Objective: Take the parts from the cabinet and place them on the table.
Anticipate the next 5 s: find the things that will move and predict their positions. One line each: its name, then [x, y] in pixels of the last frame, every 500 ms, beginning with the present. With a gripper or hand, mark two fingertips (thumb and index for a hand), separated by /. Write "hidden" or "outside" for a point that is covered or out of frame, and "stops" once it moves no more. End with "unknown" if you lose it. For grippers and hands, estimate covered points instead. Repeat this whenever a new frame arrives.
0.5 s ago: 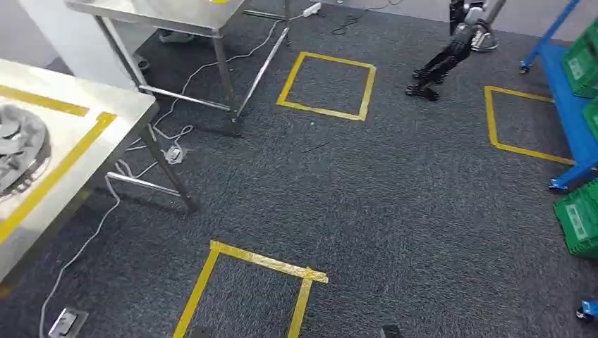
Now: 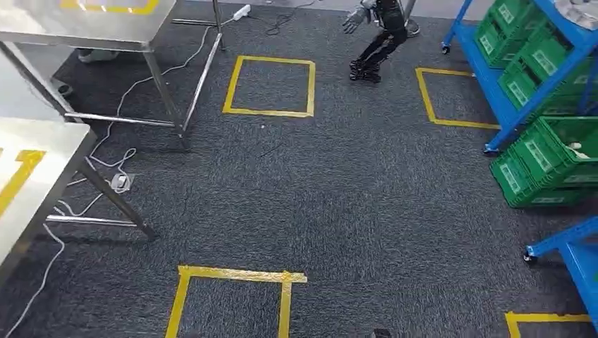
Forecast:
white handheld controller: hidden hidden hidden hidden hidden hidden hidden hidden [580, 230] [560, 207] [560, 206]
left gripper: [189, 334]/[192, 337] outside outside outside [200, 331]/[204, 336] [201, 331]/[205, 335] [200, 331]/[203, 335] [201, 327]/[205, 333] stops
right gripper: [381, 330]/[374, 333] [382, 331]/[375, 335] [384, 333]/[377, 336] [388, 332]/[381, 335] [393, 330]/[387, 333] [399, 330]/[392, 334] [399, 328]/[392, 332] [400, 331]/[392, 334] [400, 328]/[392, 331] outside [400, 329]/[391, 332]
human hand: outside outside outside outside outside outside outside outside [569, 223]/[577, 227] [539, 201]/[548, 199] [537, 199]/[546, 197]

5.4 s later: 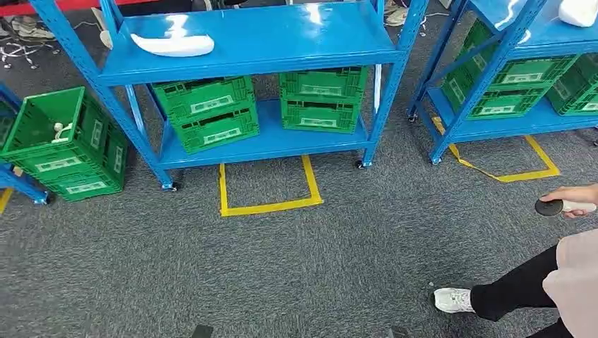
white handheld controller: [562, 206] [552, 210] [542, 213] [556, 223] [555, 223] [572, 239] [579, 251] [588, 266] [589, 269] hidden hidden
human hand: [540, 199]/[548, 198] [530, 203]/[539, 201] [520, 206]/[529, 204] [534, 219]/[543, 216] [534, 220]/[543, 216] [552, 235]/[562, 230] [565, 248]/[574, 242] [583, 265]/[591, 257] [588, 270]/[592, 260] outside outside

